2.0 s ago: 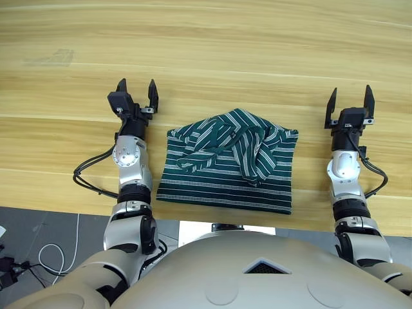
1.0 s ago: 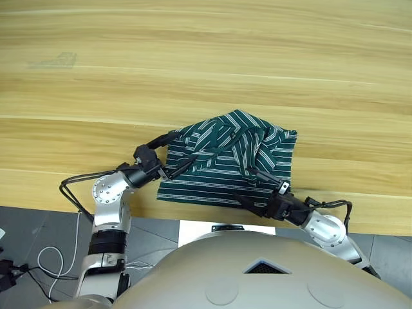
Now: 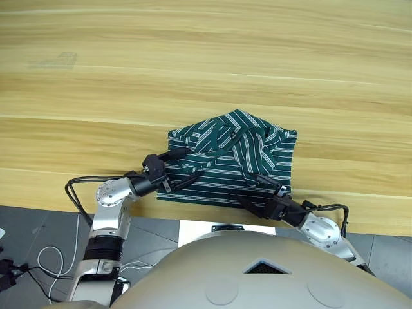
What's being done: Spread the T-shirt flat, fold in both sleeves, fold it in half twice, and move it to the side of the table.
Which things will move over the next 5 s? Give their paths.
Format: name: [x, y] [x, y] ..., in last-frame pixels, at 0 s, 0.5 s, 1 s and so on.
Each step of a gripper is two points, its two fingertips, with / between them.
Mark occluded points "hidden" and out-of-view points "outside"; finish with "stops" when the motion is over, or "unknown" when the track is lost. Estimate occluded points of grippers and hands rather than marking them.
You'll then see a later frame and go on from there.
green striped T-shirt: [229, 165] [231, 165] [233, 164] [235, 164] [234, 162] [234, 160] [234, 160] [236, 158] [237, 164] [246, 64] [231, 49]
left gripper: [191, 149]/[202, 173] [191, 152]/[199, 168] [192, 154]/[196, 164] [192, 157]/[194, 160] [193, 158]/[195, 161] [195, 160]/[197, 162] [191, 155]/[192, 158] [182, 128]/[184, 131] [174, 157]/[175, 159] outside [152, 61]/[154, 64]
right gripper: [236, 196]/[254, 174] [246, 192]/[264, 171] [256, 188]/[274, 167] [266, 185]/[285, 164] [261, 175]/[278, 161] [256, 165]/[272, 158] [265, 161]/[270, 158] [290, 129]/[297, 125] [306, 145]/[311, 141] outside [315, 79]/[319, 76]

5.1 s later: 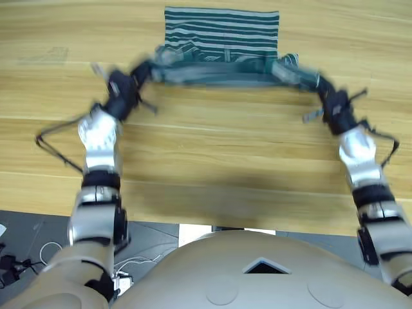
green striped T-shirt: [227, 52] [235, 112] [237, 116] [238, 121] [239, 125] [239, 127] [245, 141] [248, 143] [245, 114] [228, 105] [219, 108]
left gripper: [152, 61]/[154, 64] [167, 163]/[168, 165] [144, 139]/[158, 148] [121, 116]/[147, 130] [121, 100]/[154, 119] [158, 94]/[186, 116] [178, 102]/[201, 123] [180, 104]/[202, 126] [167, 80]/[191, 104] [144, 67]/[171, 91] [136, 72]/[171, 97]
right gripper: [315, 79]/[319, 76] [312, 150]/[313, 147] [320, 162]/[328, 152] [329, 173]/[342, 157] [314, 176]/[327, 155] [261, 167]/[268, 144] [259, 167]/[267, 145] [260, 133]/[271, 113] [270, 86]/[287, 68] [288, 74]/[306, 53] [267, 140]/[283, 123]

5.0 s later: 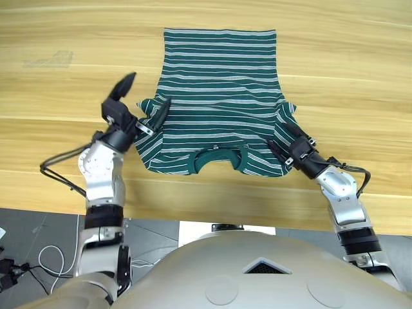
green striped T-shirt: [219, 108] [218, 111] [217, 115] [223, 117] [230, 119] [232, 121] stops
left gripper: [136, 72]/[171, 97] [149, 119]/[174, 141] [153, 127]/[180, 148] [155, 127]/[180, 148] [144, 128]/[166, 152] [109, 131]/[131, 154] [105, 129]/[123, 152] [148, 121]/[155, 141] [157, 126]/[160, 135] [152, 126]/[153, 130] [153, 129]/[153, 132]
right gripper: [267, 140]/[283, 123] [294, 136]/[313, 120] [282, 128]/[301, 112] [279, 142]/[296, 126] [301, 131]/[321, 117] [321, 107]/[347, 94] [333, 92]/[363, 80] [332, 92]/[363, 79] [328, 97]/[358, 84] stops

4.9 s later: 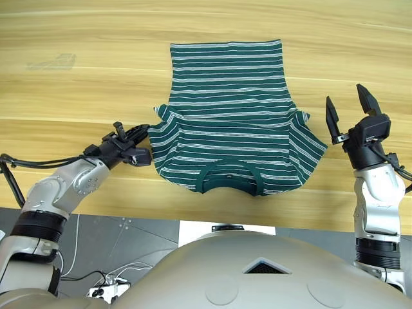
left gripper: [149, 126]/[150, 129] [165, 144]/[167, 147] [179, 123]/[180, 126] [195, 148]/[200, 156] [178, 131]/[193, 147] [160, 109]/[178, 123] [151, 93]/[172, 107] [150, 88]/[172, 102] [152, 92]/[173, 106] [153, 95]/[173, 108] [160, 100]/[179, 114]
right gripper: [328, 96]/[358, 84] [328, 93]/[359, 81] [322, 98]/[351, 86] [319, 102]/[347, 90] [321, 112]/[347, 98] [328, 146]/[344, 132] [318, 157]/[328, 141] [311, 152]/[315, 139] [311, 142]/[312, 137] [303, 145]/[304, 142] [283, 149]/[283, 143]

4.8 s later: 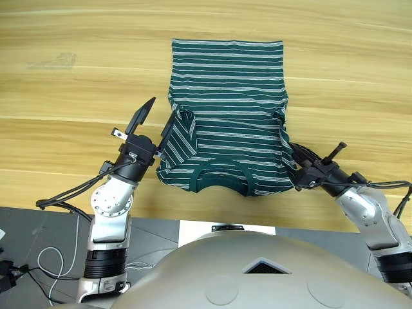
green striped T-shirt: [227, 118] [227, 118] [227, 118] [227, 118] [227, 118] [227, 118] [228, 118] [229, 118] [230, 117] [232, 113] [234, 110]
left gripper: [155, 97]/[176, 111] [167, 105]/[185, 118] [173, 104]/[193, 115] [149, 130]/[159, 142] [150, 147]/[152, 162] [165, 155]/[162, 174] [170, 154]/[167, 172] [175, 162]/[173, 172] [178, 168]/[178, 171] [181, 152]/[181, 155] [178, 113]/[179, 118]
right gripper: [289, 145]/[290, 143] [274, 153]/[273, 144] [253, 157]/[259, 138] [305, 146]/[317, 129] [313, 155]/[324, 139] [293, 177]/[299, 159] [285, 188]/[287, 167] [285, 181]/[284, 168] [287, 170]/[287, 167] [290, 148]/[291, 145] [290, 112]/[292, 105]

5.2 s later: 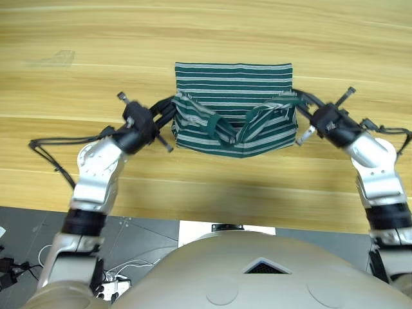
green striped T-shirt: [234, 108] [234, 93] [235, 93] [233, 93] [235, 98] [252, 126] [256, 133] [258, 135] [253, 138] [226, 137] [228, 140]
left gripper: [176, 97]/[178, 103] [158, 66]/[172, 69] [109, 64]/[136, 62] [186, 55]/[206, 77] [185, 86]/[205, 95] [212, 156]/[229, 160] [220, 132]/[242, 152] [238, 118]/[251, 141] [221, 121]/[241, 135] [184, 129]/[207, 128] [192, 139]/[213, 136]
right gripper: [290, 97]/[292, 89] [283, 66]/[297, 53] [288, 47]/[317, 30] [263, 78]/[293, 59] [262, 81]/[293, 62] [263, 88]/[292, 72] [261, 99]/[289, 86] [283, 88]/[314, 77] [324, 64]/[363, 56] [327, 69]/[364, 62] [311, 78]/[346, 70]

